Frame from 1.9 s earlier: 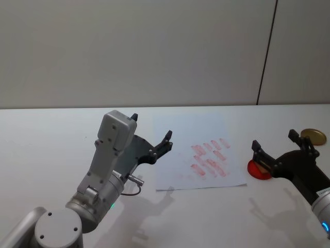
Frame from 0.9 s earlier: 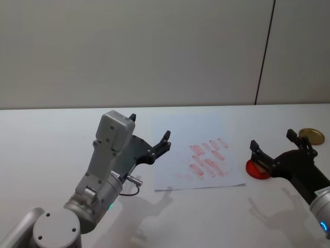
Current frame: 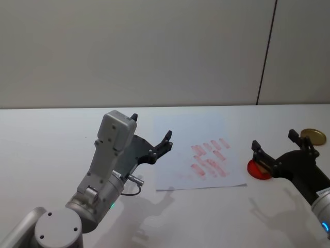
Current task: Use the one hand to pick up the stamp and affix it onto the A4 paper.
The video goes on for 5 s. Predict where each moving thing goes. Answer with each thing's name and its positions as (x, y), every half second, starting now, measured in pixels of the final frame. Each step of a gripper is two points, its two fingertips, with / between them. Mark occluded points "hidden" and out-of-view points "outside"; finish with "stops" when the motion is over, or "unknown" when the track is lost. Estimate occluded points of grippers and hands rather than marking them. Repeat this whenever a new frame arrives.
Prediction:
tan block stamp: (262, 162) (262, 162) (262, 162) (262, 162) (262, 162) (262, 162) (261, 161) (260, 161) (261, 162) (258, 160) (250, 141)
right gripper: (255, 142)/(291, 131) (256, 141)/(293, 132) (262, 142)/(298, 135) (259, 146)/(294, 142) (254, 150)/(289, 146) (252, 152)/(281, 149) (253, 154)/(270, 152) (255, 156)/(266, 154) (255, 156)/(266, 155) (253, 155)/(263, 153) (244, 135)/(255, 133)

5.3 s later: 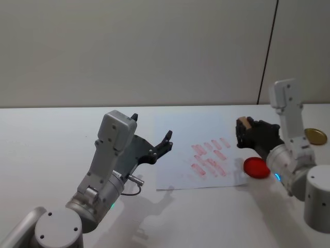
tan block stamp: (244, 130) (229, 138) (216, 147) (210, 153) (210, 154) (212, 155) (212, 152) (209, 136) (224, 110) (253, 117) (263, 136)
right gripper: (239, 123)/(250, 120) (224, 132)/(234, 129) (212, 142)/(221, 139) (205, 148)/(214, 145) (204, 150)/(214, 147) (207, 151)/(216, 149) (207, 149)/(216, 146) (204, 131)/(214, 128) (218, 105)/(228, 101) (246, 111)/(258, 109) (257, 131)/(268, 129)

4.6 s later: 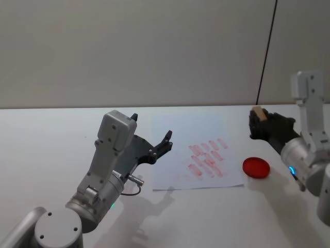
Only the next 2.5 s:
tan block stamp: (259, 120) (264, 140) (263, 154) (261, 159) (262, 160) (263, 161)
right gripper: (253, 114)/(265, 112) (259, 135)/(269, 134) (257, 149)/(268, 147) (250, 149)/(271, 146) (252, 139)/(282, 134) (258, 128)/(294, 121)

